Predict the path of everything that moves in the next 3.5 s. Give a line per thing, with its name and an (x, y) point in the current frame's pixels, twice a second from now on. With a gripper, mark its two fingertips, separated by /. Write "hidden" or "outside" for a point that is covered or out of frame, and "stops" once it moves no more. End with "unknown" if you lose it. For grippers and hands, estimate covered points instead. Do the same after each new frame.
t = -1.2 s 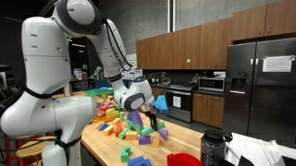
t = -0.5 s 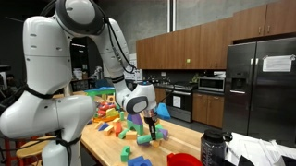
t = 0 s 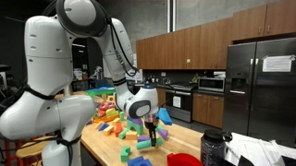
green cylinder block: (149, 144) (148, 150) stops
gripper: (153, 141)/(154, 146) (151, 149)/(152, 154) (151, 150)/(152, 156) (151, 150)/(152, 156) (151, 150)/(152, 156) (150, 149)/(152, 157) (151, 144)/(155, 156) (150, 144)/(156, 156)

